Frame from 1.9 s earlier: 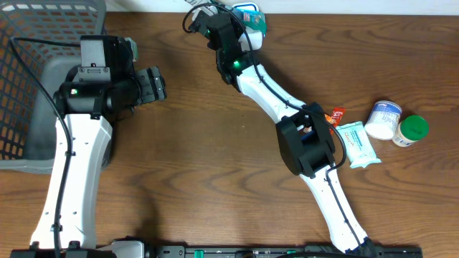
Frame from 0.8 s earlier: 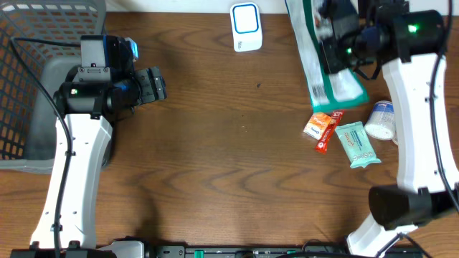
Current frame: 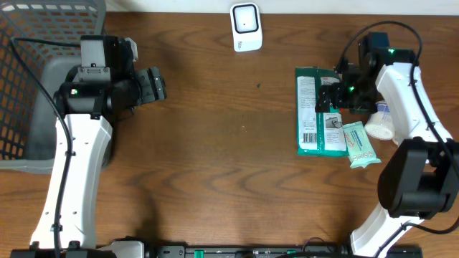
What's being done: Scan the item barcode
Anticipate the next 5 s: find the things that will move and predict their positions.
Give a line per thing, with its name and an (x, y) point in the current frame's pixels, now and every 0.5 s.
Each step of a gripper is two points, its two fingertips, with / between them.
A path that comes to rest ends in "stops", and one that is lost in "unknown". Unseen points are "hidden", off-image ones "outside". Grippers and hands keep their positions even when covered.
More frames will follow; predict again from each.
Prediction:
robot's left gripper: (132, 90)/(162, 82) (132, 90)/(162, 82) (132, 90)/(162, 82) (132, 90)/(162, 82) (132, 90)/(162, 82) (132, 90)/(162, 82) (132, 90)/(162, 82) (132, 90)/(162, 82) (132, 90)/(162, 82) (132, 90)/(162, 82) (111, 87)/(147, 81)
robot's right gripper: (317, 109)/(348, 111) (319, 94)/(351, 96) (319, 94)/(351, 96) (327, 90)/(362, 91) (375, 99)/(434, 89) (346, 163)/(394, 155) (354, 139)/(404, 136) (340, 142)/(378, 145) stops

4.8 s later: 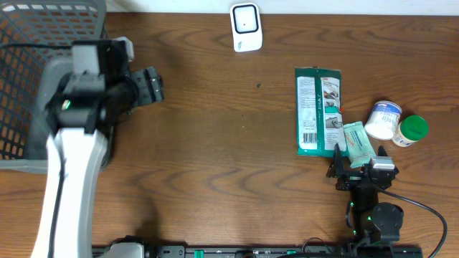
robot's left gripper: (128, 88)/(160, 80) (84, 121)/(127, 119) (59, 206)/(105, 203) (63, 181)/(107, 180) (74, 140)/(116, 142) (102, 135)/(137, 134) (121, 147)/(151, 143) (126, 146)/(158, 147) stops

